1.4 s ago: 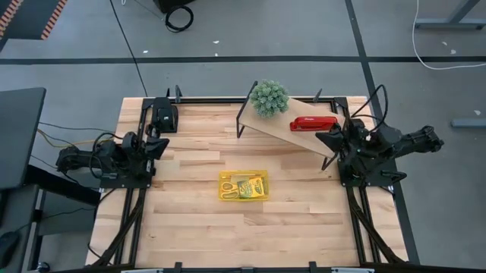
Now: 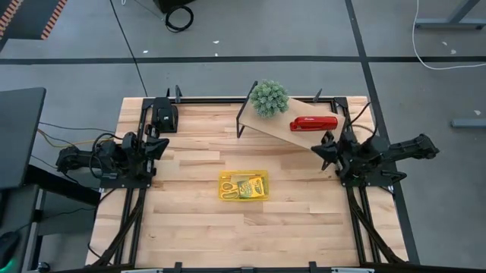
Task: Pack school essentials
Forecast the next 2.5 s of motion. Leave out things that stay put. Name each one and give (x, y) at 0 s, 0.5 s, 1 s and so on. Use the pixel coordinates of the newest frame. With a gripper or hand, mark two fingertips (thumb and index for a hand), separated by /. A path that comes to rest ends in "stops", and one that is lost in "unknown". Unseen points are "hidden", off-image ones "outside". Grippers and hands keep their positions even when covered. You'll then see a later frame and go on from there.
human hand: outside (0, 252)/(13, 244) (0, 246)/(3, 238) stops
robot's right gripper: (311, 146)/(311, 146) (312, 152)/(312, 152) (304, 160)/(304, 159) stops

